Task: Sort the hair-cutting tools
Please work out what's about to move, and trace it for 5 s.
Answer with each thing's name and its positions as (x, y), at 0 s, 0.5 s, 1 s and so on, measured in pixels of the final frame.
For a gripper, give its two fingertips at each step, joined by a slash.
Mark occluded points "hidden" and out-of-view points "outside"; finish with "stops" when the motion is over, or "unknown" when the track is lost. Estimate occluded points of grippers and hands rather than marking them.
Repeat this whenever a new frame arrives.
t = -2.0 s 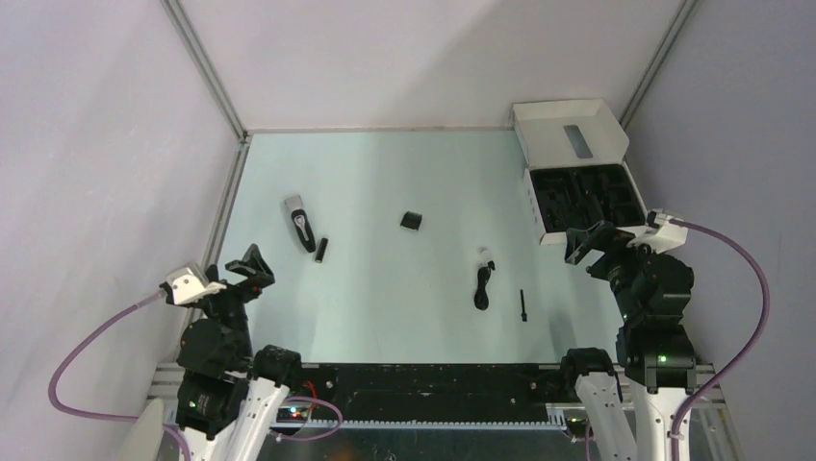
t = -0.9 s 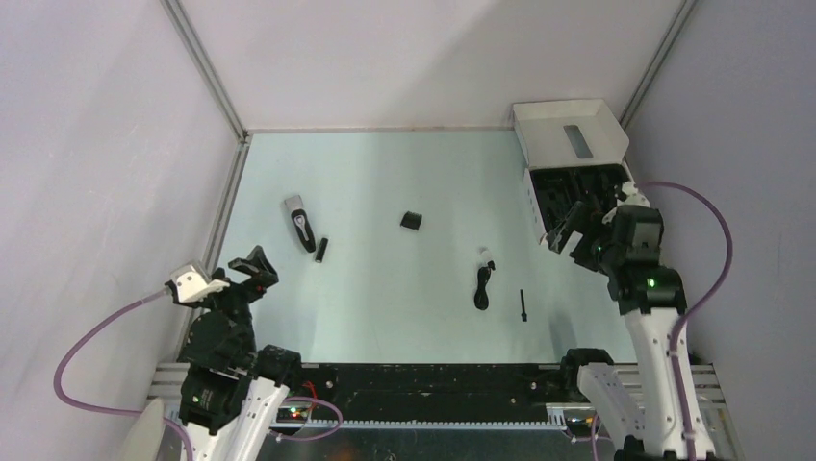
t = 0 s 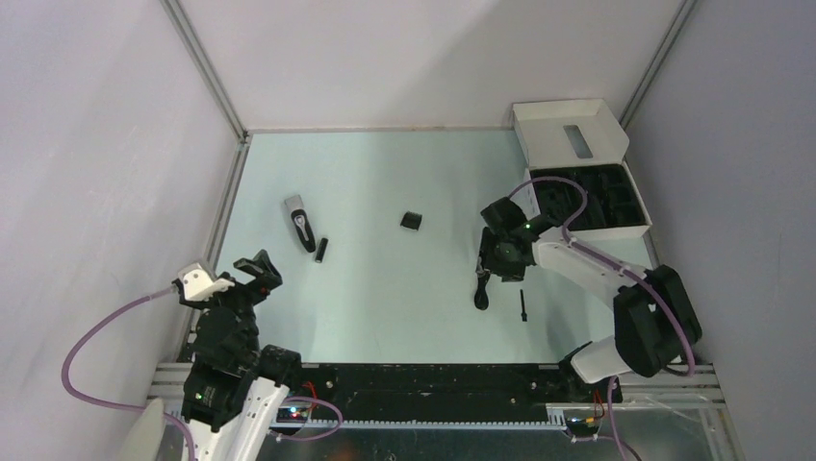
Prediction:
coiled black cable: (482, 287) (481, 287) (473, 258) (520, 213) (568, 187) (570, 185) (566, 189) stops
robot's right gripper: (481, 274)/(502, 278) (475, 284)/(484, 285) (470, 260)/(471, 261) (539, 198)/(540, 199) (572, 167)/(573, 168) (563, 169)/(564, 170) (557, 175)/(557, 176) (554, 173)/(557, 183) (555, 169)/(558, 176) (552, 170)/(555, 175) (551, 175)/(554, 179)

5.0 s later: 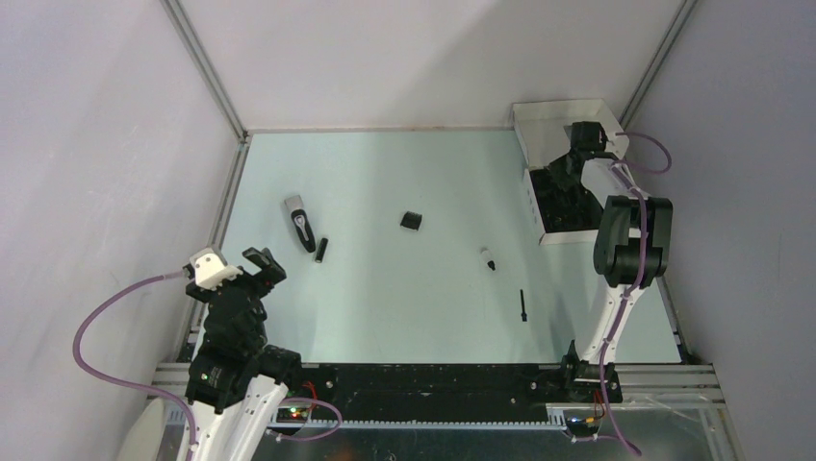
robot's left gripper: (228, 270)/(264, 249) (228, 270)/(265, 249) (229, 270)/(266, 248) (230, 269)/(266, 248) (230, 269)/(266, 249) (231, 270)/(267, 249) (236, 267)/(273, 248) (242, 264)/(279, 247) (243, 261)/(281, 244) stops
robot's right gripper: (551, 174)/(554, 178) (544, 162)/(547, 165) (545, 183)/(548, 186) (551, 174)/(555, 178) (561, 168)/(564, 171) (562, 176)/(565, 180) (530, 183)/(547, 192) (507, 242)/(526, 247) (523, 295)/(540, 300) (506, 288)/(522, 292) (487, 265)/(501, 268)

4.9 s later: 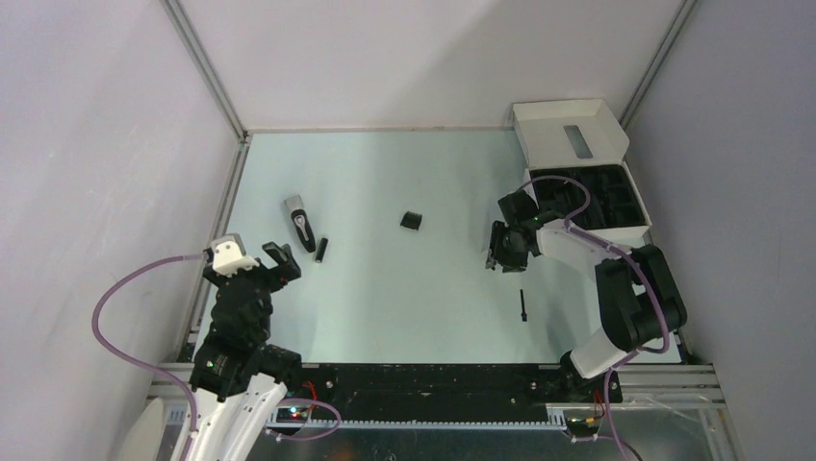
small clear oil bottle with black cap: (487, 259) hidden hidden hidden hidden (433, 247) (432, 247) (419, 236) (393, 212) (380, 198) (378, 193)
robot's left gripper: (248, 259)/(286, 244) (249, 259)/(287, 245) (267, 253)/(305, 243) (344, 240)/(373, 240) (399, 229)/(418, 230) (423, 238)/(437, 239) (428, 242)/(433, 242) (416, 230)/(419, 229) (385, 211)/(385, 208) (370, 195)/(368, 192) (374, 193)/(371, 190)
robot's right gripper: (488, 266)/(503, 269) (485, 264)/(496, 265) (487, 267)/(490, 267) (457, 255)/(459, 254) (437, 253)/(439, 251) (434, 255)/(436, 253) (434, 254)/(436, 252) (427, 250)/(443, 236) (425, 197)/(445, 193) (396, 190)/(406, 190) (391, 187)/(397, 186)

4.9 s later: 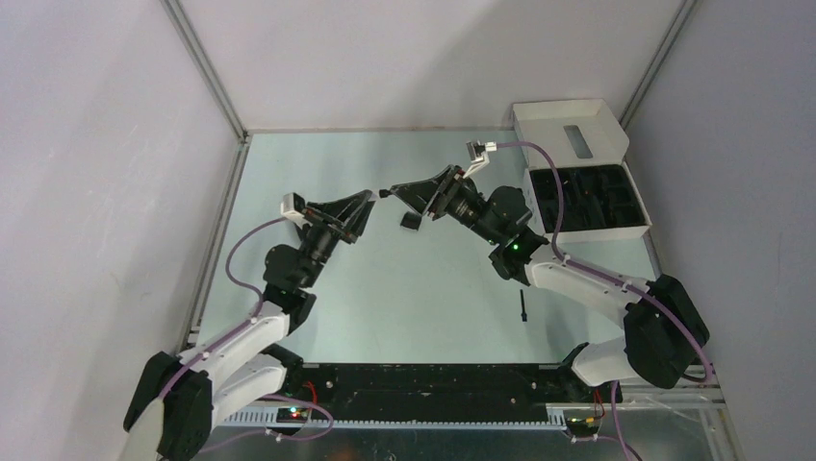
small clear oil bottle with black cap: (377, 194) (378, 193) (383, 193) (398, 192) (464, 197) (531, 205) (556, 209) (553, 214) stops
robot's left gripper: (373, 193)/(370, 190) (375, 190)/(372, 187) (379, 191)/(375, 188) (386, 201)/(371, 185) (348, 208)/(362, 194) (275, 229)/(313, 221) (269, 243)/(309, 237) stops
robot's right gripper: (392, 186)/(399, 185) (390, 186)/(394, 186) (392, 186)/(392, 186) (411, 185)/(411, 185) (476, 187)/(476, 187) (538, 196)/(539, 196) (561, 197)/(561, 197) (555, 197)/(555, 197) (554, 210)/(554, 210) (544, 211)/(559, 211) (553, 211)/(555, 211)

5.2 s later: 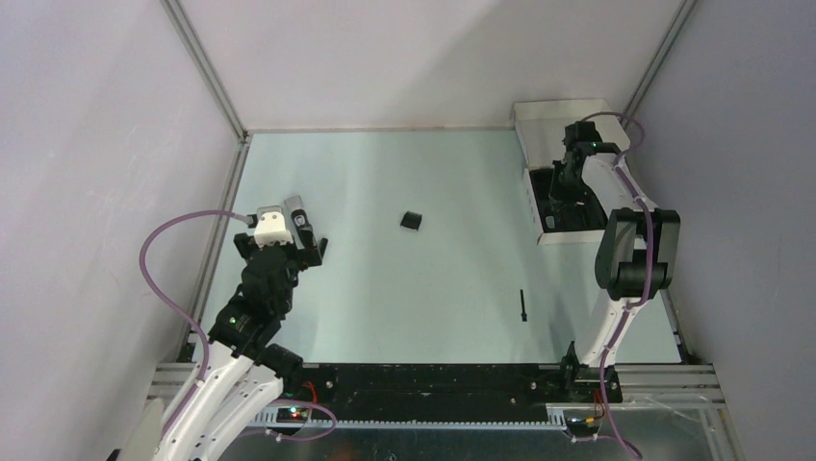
black cylindrical battery: (321, 250) (321, 250) (321, 250) (321, 250) (321, 250) (321, 250) (321, 250) (321, 250) (321, 250) (325, 252) (360, 251)
robot's left gripper: (268, 240)/(309, 234) (268, 239)/(309, 234) (268, 239)/(309, 234) (268, 239)/(309, 234) (268, 239)/(309, 234) (272, 240)/(312, 234) (289, 249)/(322, 239) (306, 262)/(325, 256) (312, 256)/(330, 251) (327, 257)/(327, 257) (361, 262)/(361, 262)
robot's right gripper: (556, 208)/(557, 208) (555, 211)/(555, 211) (553, 211)/(553, 211) (550, 211)/(550, 211) (550, 214)/(550, 214) (540, 200)/(555, 204) (504, 234)/(527, 236) (488, 243)/(510, 244) (488, 244)/(510, 246) (484, 240)/(506, 242) (446, 241)/(464, 244)

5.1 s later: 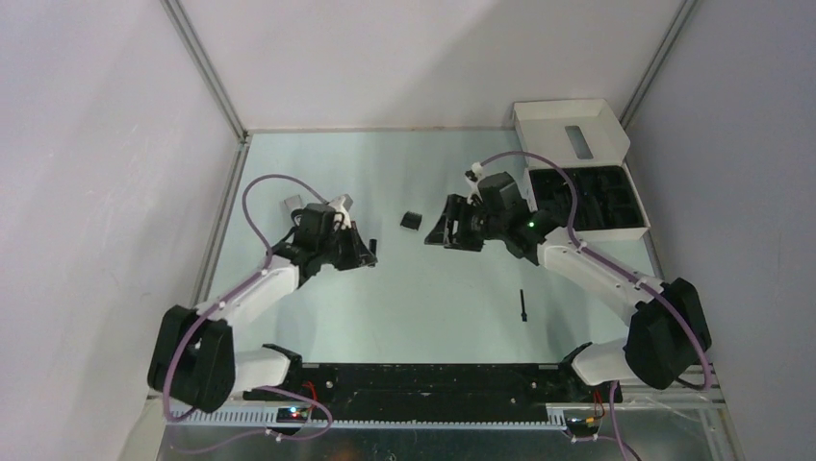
black cylindrical battery: (372, 251) (388, 250) (395, 248) (440, 230) (512, 202) (568, 171) (578, 156) (572, 158) (571, 158) hidden hidden
robot's left gripper: (374, 259)/(374, 259) (394, 252)/(394, 252) (397, 256)/(397, 256) (385, 253)/(402, 253) (312, 242)/(344, 235) (268, 245)/(307, 234) stops
robot's right gripper: (427, 240)/(444, 244) (394, 235)/(406, 240) (392, 234)/(396, 236) (403, 235)/(407, 236) (514, 187)/(519, 188) (587, 171)/(593, 172) (583, 154)/(588, 154) (576, 174)/(581, 173) (574, 173)/(583, 172) (577, 172)/(586, 172) (580, 183)/(583, 183)

